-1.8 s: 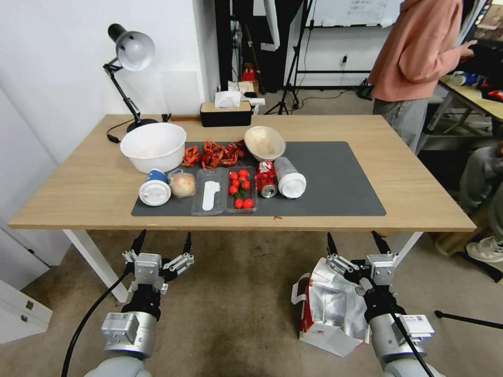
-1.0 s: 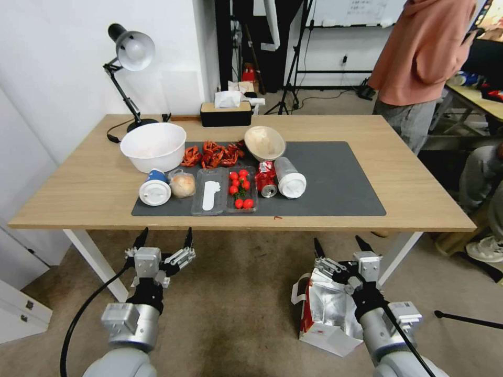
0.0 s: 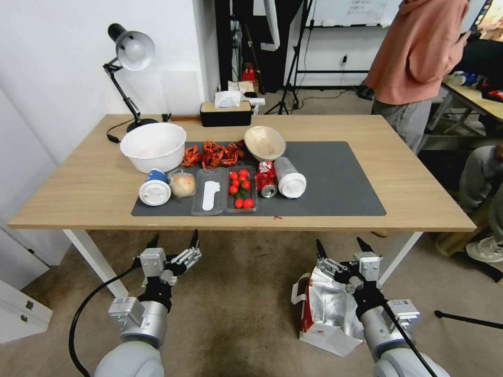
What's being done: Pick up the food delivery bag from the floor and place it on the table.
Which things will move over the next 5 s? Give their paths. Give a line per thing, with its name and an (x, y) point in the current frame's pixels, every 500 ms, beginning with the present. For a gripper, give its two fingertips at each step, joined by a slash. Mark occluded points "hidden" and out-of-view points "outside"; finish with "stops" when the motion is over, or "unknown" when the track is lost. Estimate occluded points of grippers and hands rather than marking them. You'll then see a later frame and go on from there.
white and red delivery bag: (333, 309) (333, 309) (334, 307) (335, 305) (337, 303) (338, 300) (340, 298) (342, 296) (344, 294) (347, 291) (349, 289)

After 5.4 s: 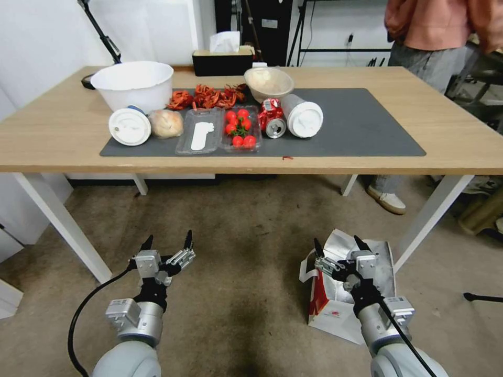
white and red delivery bag: (351, 287) (353, 285) (355, 283) (357, 280) (359, 277) (362, 274) (365, 271) stops
robot's right gripper: (354, 237)/(316, 240) (354, 237)/(316, 240) (355, 237)/(317, 240) (355, 238)/(316, 241) (355, 237)/(317, 240) (355, 238)/(317, 241) (355, 239)/(317, 242) (355, 239)/(317, 242) (355, 239)/(317, 242) (396, 225)/(354, 228) (454, 238)/(408, 235)

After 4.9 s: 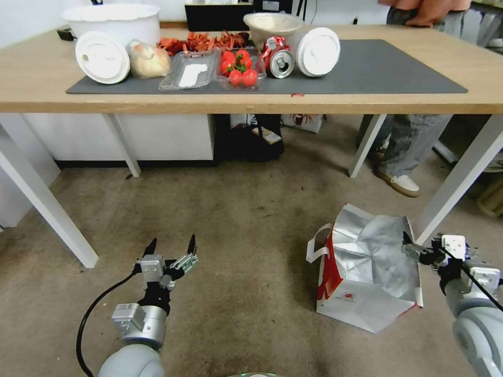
white and red delivery bag: (367, 269) (367, 269) (367, 269) (367, 268) (367, 268) (367, 268) (366, 268) (358, 271) (339, 277) (340, 280) (354, 302)
robot's left gripper: (158, 239)/(195, 235) (159, 240)/(196, 237) (158, 240)/(194, 236) (156, 240)/(193, 235) (155, 239)/(191, 234) (153, 237)/(190, 232) (151, 237)/(188, 231) (149, 235)/(186, 229) stops
robot's right gripper: (451, 236)/(405, 233) (442, 252)/(400, 249) (430, 264)/(390, 260) (428, 271)/(389, 268) (426, 273)/(392, 270) (416, 271)/(401, 270) (409, 268)/(409, 268) (391, 248)/(391, 248) (358, 223)/(358, 224) (355, 220)/(355, 220) (354, 226)/(354, 226)

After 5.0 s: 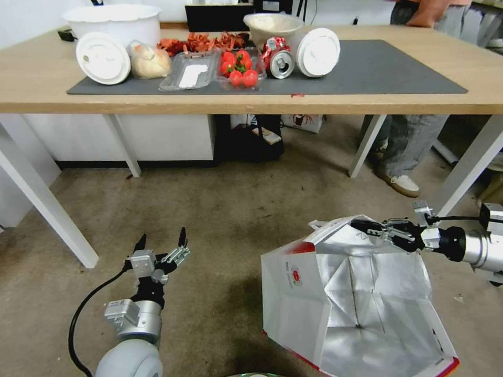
white and red delivery bag: (354, 302) (344, 305) (342, 306) (342, 309) (341, 311) stops
robot's right gripper: (354, 226)/(354, 226) (348, 228)/(348, 228) (346, 229)/(346, 229) (345, 232)/(345, 232) (344, 233)/(344, 233) stops

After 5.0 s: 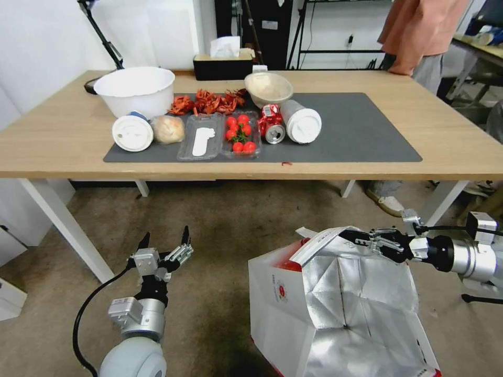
white and red delivery bag: (339, 313) (337, 314) (337, 314) (336, 315) (335, 317) (333, 320) stops
robot's right gripper: (341, 235)/(341, 235) (340, 236)/(340, 236) (340, 236)/(340, 236) (339, 237)/(339, 237) (337, 240)/(337, 240) (336, 242)/(336, 242) stops

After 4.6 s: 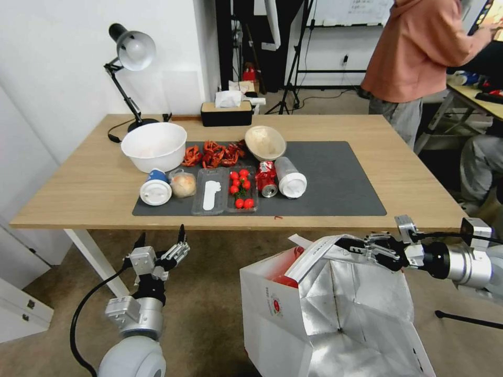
white and red delivery bag: (332, 320) (331, 321) (331, 322) (332, 321) (336, 318) (339, 309) (339, 303) (335, 280) (329, 247) (332, 189) (363, 103)
robot's left gripper: (146, 233)/(183, 225) (145, 234)/(181, 225) (144, 233)/(181, 224) (143, 233)/(180, 224) (141, 230)/(178, 220) (138, 229)/(175, 220) (136, 229)/(174, 219) stops
robot's right gripper: (335, 243)/(335, 243) (335, 243)/(335, 243) (335, 244)/(335, 244) (336, 244)/(336, 244) (340, 236)/(340, 236) (344, 225)/(344, 225) (345, 216)/(345, 216) (352, 185)/(352, 185) (361, 143)/(361, 143) (378, 88)/(378, 88) (431, 26)/(431, 26)

